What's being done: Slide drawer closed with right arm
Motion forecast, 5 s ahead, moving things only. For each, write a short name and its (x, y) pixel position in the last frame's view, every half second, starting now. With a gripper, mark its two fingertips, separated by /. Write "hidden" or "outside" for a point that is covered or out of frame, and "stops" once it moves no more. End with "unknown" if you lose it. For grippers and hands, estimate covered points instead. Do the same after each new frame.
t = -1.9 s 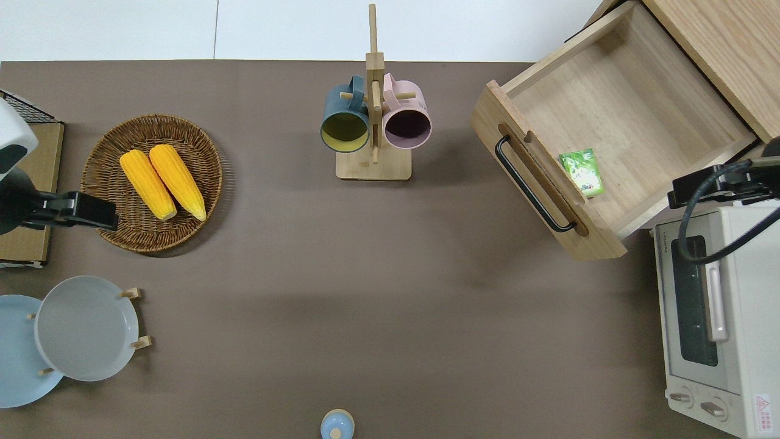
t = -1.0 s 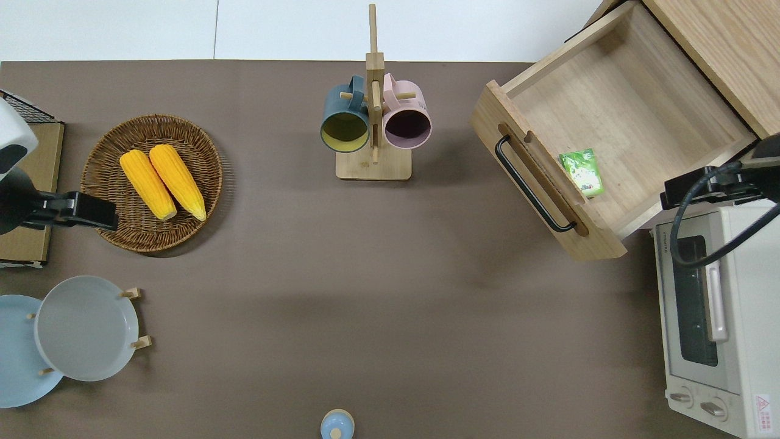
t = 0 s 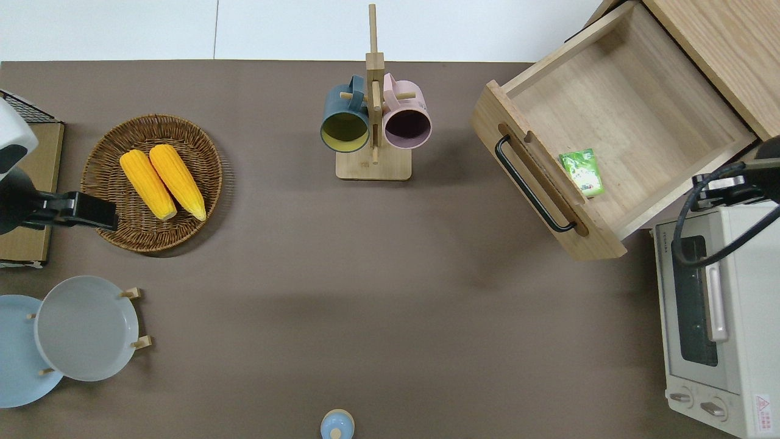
right gripper: (693, 183)/(691, 201) (689, 197)/(688, 217) (632, 210)/(633, 231) (548, 223)/(551, 242) (506, 223)/(511, 240) (500, 212)/(508, 229) (513, 195)/(522, 209) (524, 183)/(534, 197) (528, 179)/(538, 193) (535, 174)/(545, 188) (542, 170)/(551, 183)

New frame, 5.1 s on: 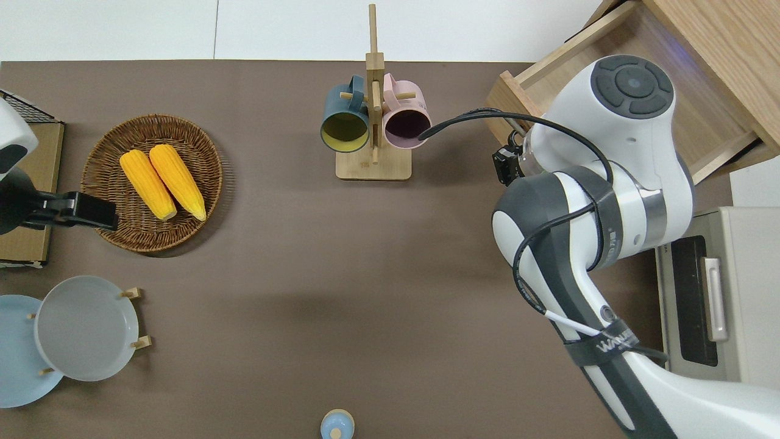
wooden drawer with black handle: (623, 122) (648, 105) (683, 81) (707, 64) (719, 55) (729, 48) (739, 41) stops
right gripper: (544, 168)/(553, 182) (569, 151)/(579, 164) (603, 128)/(613, 141) (629, 111)/(639, 125) (642, 104)/(652, 117) (653, 98)/(662, 111) (663, 91)/(673, 105) (660, 91)/(670, 105) (637, 107)/(647, 120) (636, 158)/(643, 173) (659, 216)/(661, 232)

